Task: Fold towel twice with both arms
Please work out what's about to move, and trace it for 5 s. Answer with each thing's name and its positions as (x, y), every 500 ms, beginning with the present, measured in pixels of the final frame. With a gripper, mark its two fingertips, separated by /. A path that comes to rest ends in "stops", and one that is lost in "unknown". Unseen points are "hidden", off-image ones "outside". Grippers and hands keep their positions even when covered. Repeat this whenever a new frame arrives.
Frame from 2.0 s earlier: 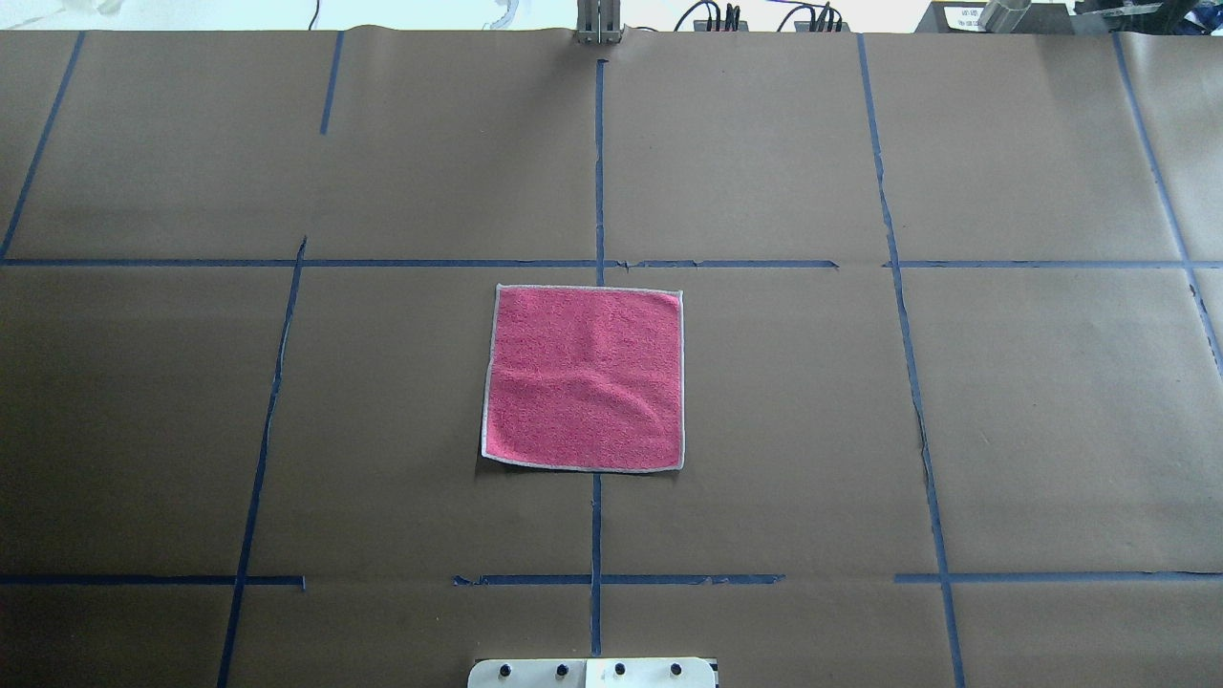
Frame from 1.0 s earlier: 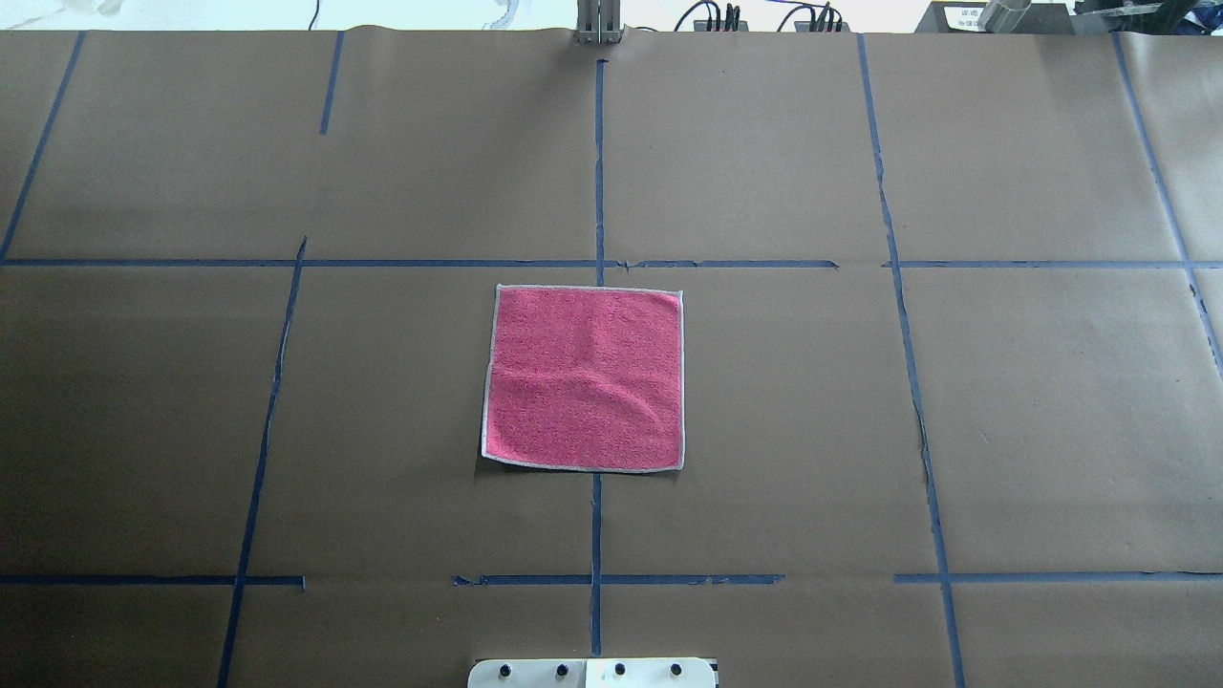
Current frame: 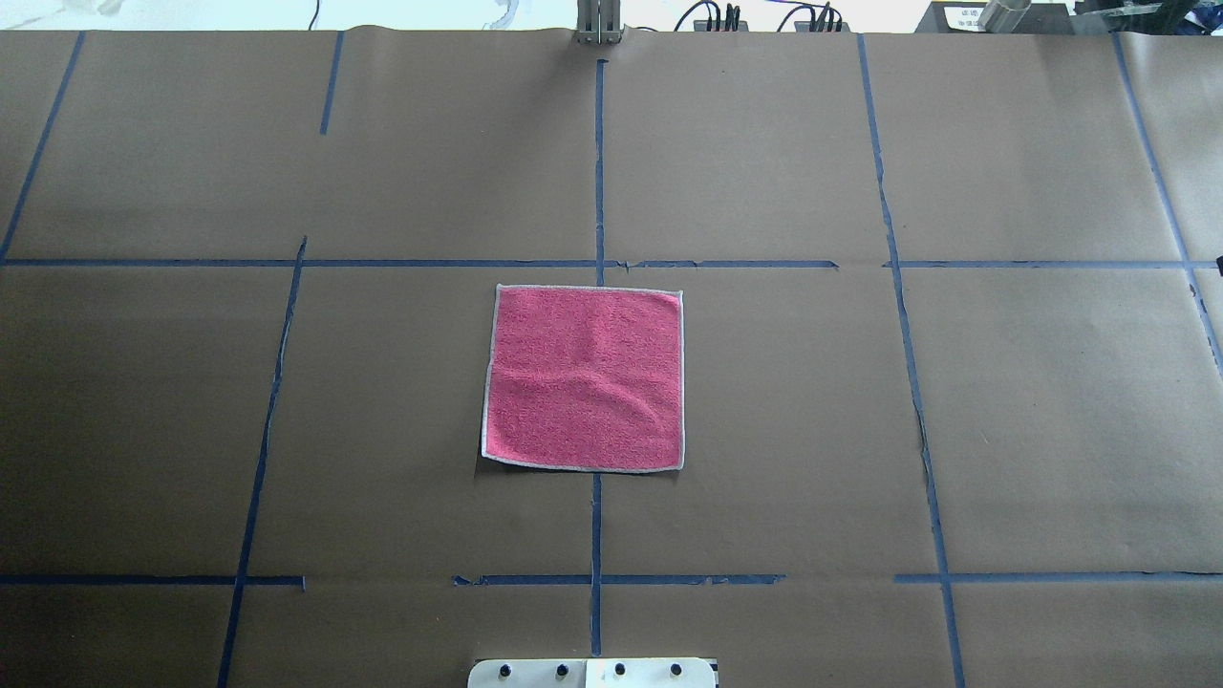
robot's left gripper: outside outside outside outside outside outside outside outside (64, 290)/(137, 281) (313, 350)/(385, 324) (446, 458)/(513, 421)
robot's right gripper: (1212, 273)/outside (1053, 300)/(1130, 318) (849, 354)/(921, 376) (684, 416)/(752, 451) (659, 438)/(717, 478) (654, 442)/(702, 481) (665, 452)/(686, 472) (674, 460)/(675, 460) (689, 453)/(690, 454) (703, 458)/(704, 458) (702, 464)/(703, 465)

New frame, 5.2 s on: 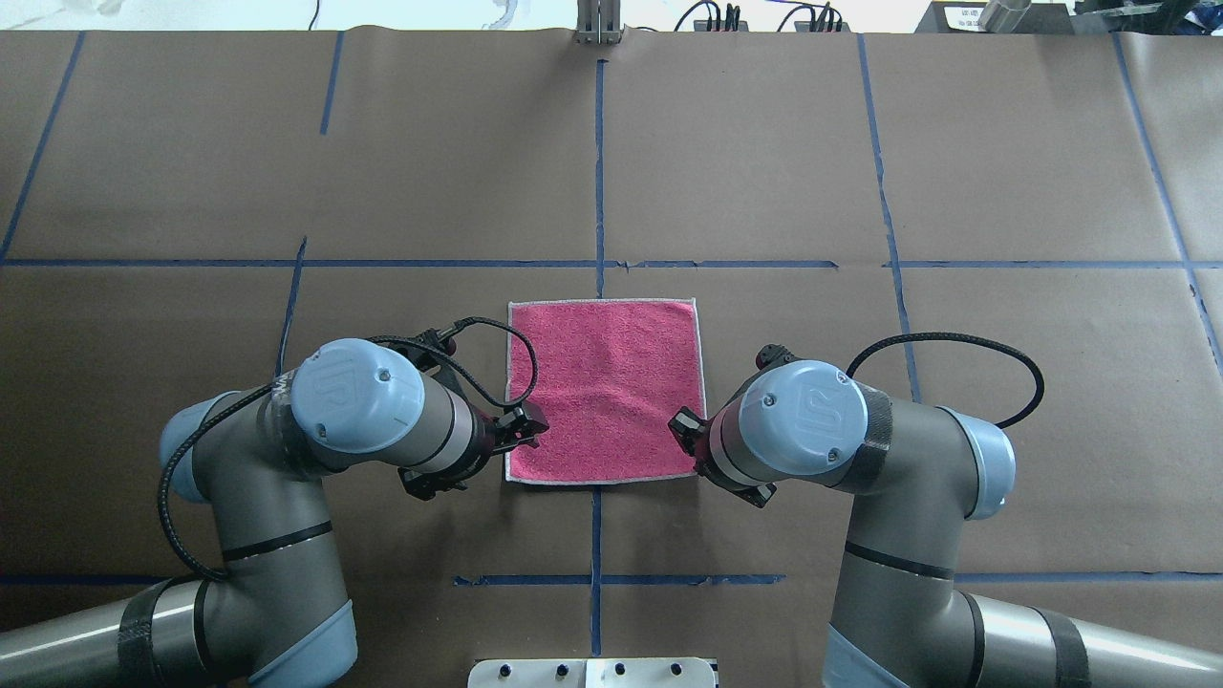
pink and grey towel: (604, 392) (604, 392) (604, 392) (604, 392) (604, 392) (609, 396) (615, 398) (613, 381) (610, 364) (610, 355) (610, 350)
robot's left gripper: (463, 478)/(527, 441) (478, 485)/(537, 450) (480, 484)/(535, 451) (489, 487)/(534, 461) (511, 480)/(516, 477) (526, 476)/(526, 475) (530, 444)/(530, 444) (528, 374)/(528, 373) (514, 355)/(514, 354) (515, 347)/(518, 345) (504, 330)/(530, 311)
robot's right gripper: (702, 466)/(703, 466) (702, 467)/(702, 467) (701, 467)/(702, 467) (702, 466)/(702, 467) (702, 466)/(702, 467) (702, 469)/(703, 470) (717, 451)/(717, 452) (705, 371)/(705, 371) (702, 324)/(702, 325) (701, 315)/(708, 322) (687, 282)/(718, 317)

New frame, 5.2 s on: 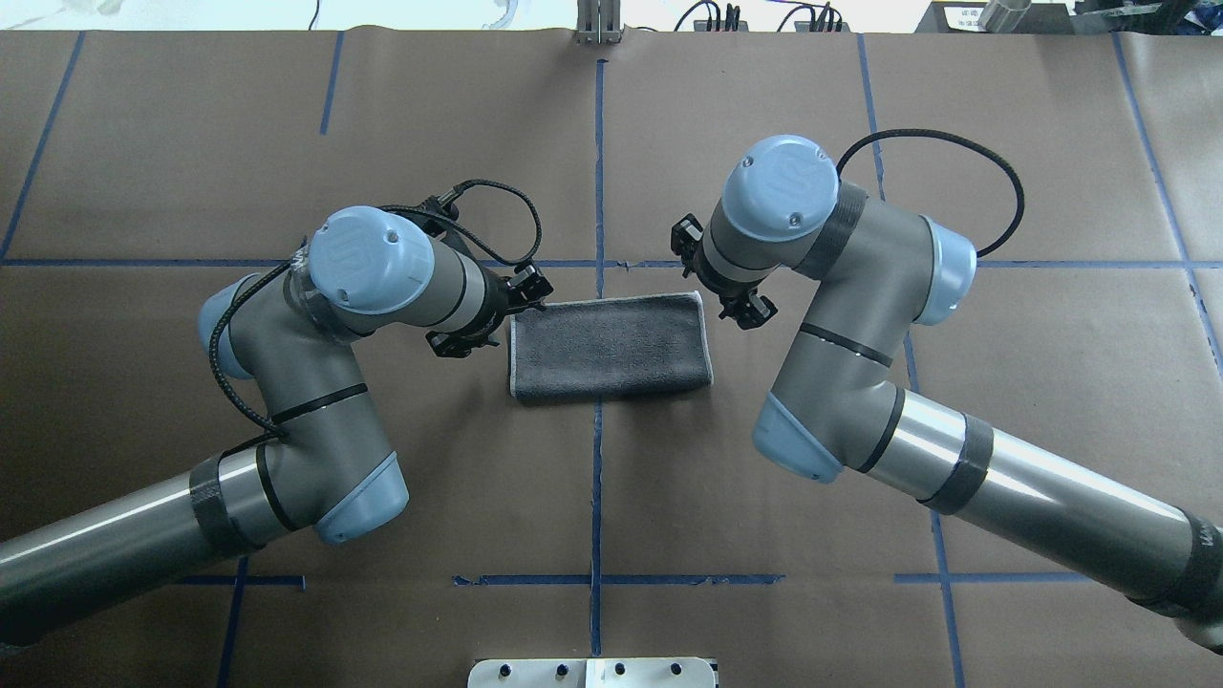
pink and grey towel: (610, 348) (610, 348) (610, 348) (610, 348) (610, 348) (605, 342) (626, 346) (641, 348) stops
robot's left gripper: (493, 339)/(536, 308) (495, 386)/(535, 350) (501, 417)/(540, 380) (499, 412)/(535, 377) (516, 385)/(517, 384) (503, 341)/(504, 340) (586, 324)/(586, 323) (653, 330)/(654, 330) (671, 371)/(695, 359) (652, 353)/(720, 322) (527, 292)/(597, 266)
robot's right gripper: (693, 274)/(727, 311) (753, 248)/(794, 290) (779, 236)/(830, 288) (786, 240)/(839, 291) (788, 241)/(840, 292) (818, 242)/(873, 292) (859, 246)/(918, 293) (866, 249)/(925, 297) (868, 246)/(927, 294) (872, 242)/(932, 290) (939, 232)/(1006, 272)

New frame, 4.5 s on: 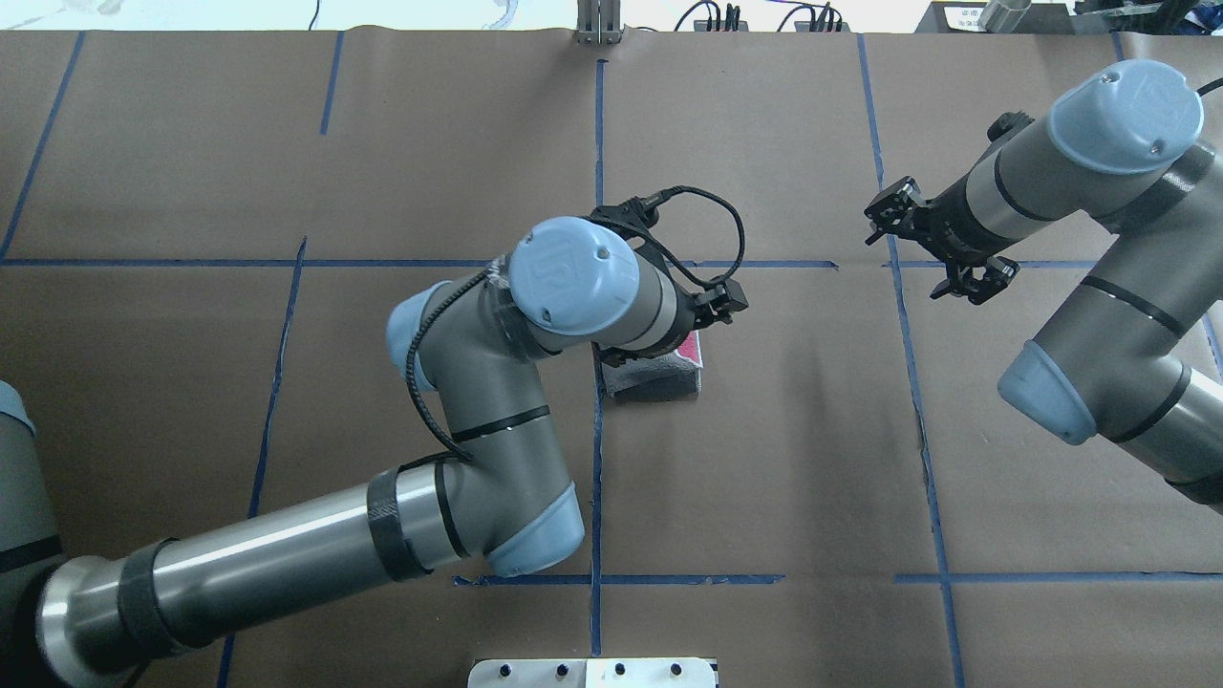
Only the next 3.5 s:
robot's left gripper: (647, 349)/(717, 317) (512, 287)/(582, 262) (279, 220)/(346, 218) (34, 189)/(99, 211) outside outside outside outside
robot's right gripper: (875, 241)/(934, 290) (948, 232)/(1015, 271) (1081, 235)/(1158, 256) outside outside outside outside outside

